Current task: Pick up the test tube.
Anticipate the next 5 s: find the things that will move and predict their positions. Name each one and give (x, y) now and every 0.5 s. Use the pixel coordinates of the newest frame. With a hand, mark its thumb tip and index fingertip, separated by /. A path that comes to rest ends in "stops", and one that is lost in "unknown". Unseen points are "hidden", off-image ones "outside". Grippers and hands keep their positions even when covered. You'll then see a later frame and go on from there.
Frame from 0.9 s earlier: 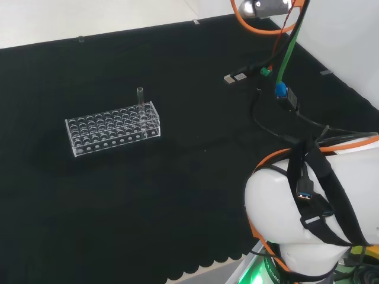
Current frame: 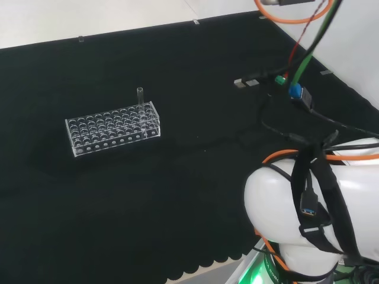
robot hand: outside outside outside outside (167, 23)/(168, 3) (149, 45)/(153, 21) (140, 65)/(142, 44) (137, 82)/(138, 63) (138, 93)/(137, 75) (140, 98)/(138, 81) (141, 101)/(138, 87)

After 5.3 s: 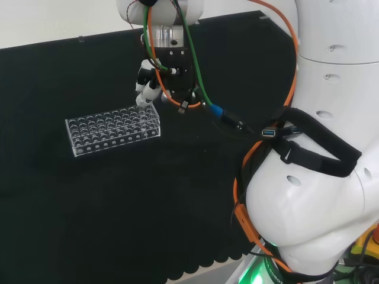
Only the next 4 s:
clear test tube: (143, 112) (142, 112) (142, 112) (141, 109) (140, 107) (140, 100) (139, 90) (141, 75) (142, 64)
robot hand: (142, 102)/(139, 89) (136, 100)/(134, 89) (137, 99)/(134, 90) (136, 96)/(133, 88) (135, 94)/(132, 87) (135, 87)/(131, 79) (136, 77)/(131, 69) (136, 62)/(131, 53) (136, 50)/(131, 40)

